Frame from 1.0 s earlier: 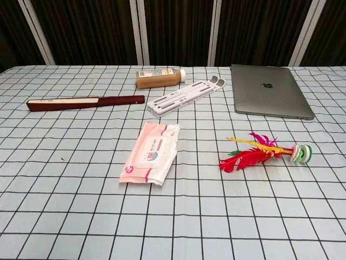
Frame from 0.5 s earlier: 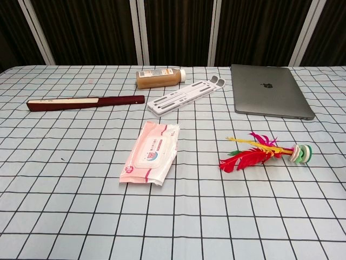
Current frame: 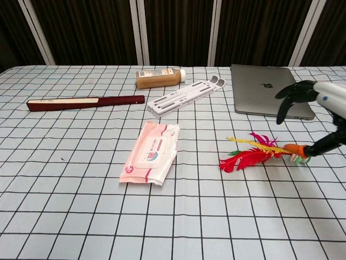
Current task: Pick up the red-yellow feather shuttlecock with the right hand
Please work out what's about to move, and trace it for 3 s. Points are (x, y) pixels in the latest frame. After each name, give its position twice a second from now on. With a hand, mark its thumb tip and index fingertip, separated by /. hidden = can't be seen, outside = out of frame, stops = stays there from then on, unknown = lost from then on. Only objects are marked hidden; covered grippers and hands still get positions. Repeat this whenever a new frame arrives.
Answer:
red-yellow feather shuttlecock: (267, 154) (267, 154) (267, 154) (268, 142) (299, 113) (323, 115) (329, 120)
right robot hand: (285, 147)/(278, 123) (242, 148)/(240, 133) (237, 144)/(239, 141) (250, 114)/(252, 110) (328, 75)/(332, 69) outside outside

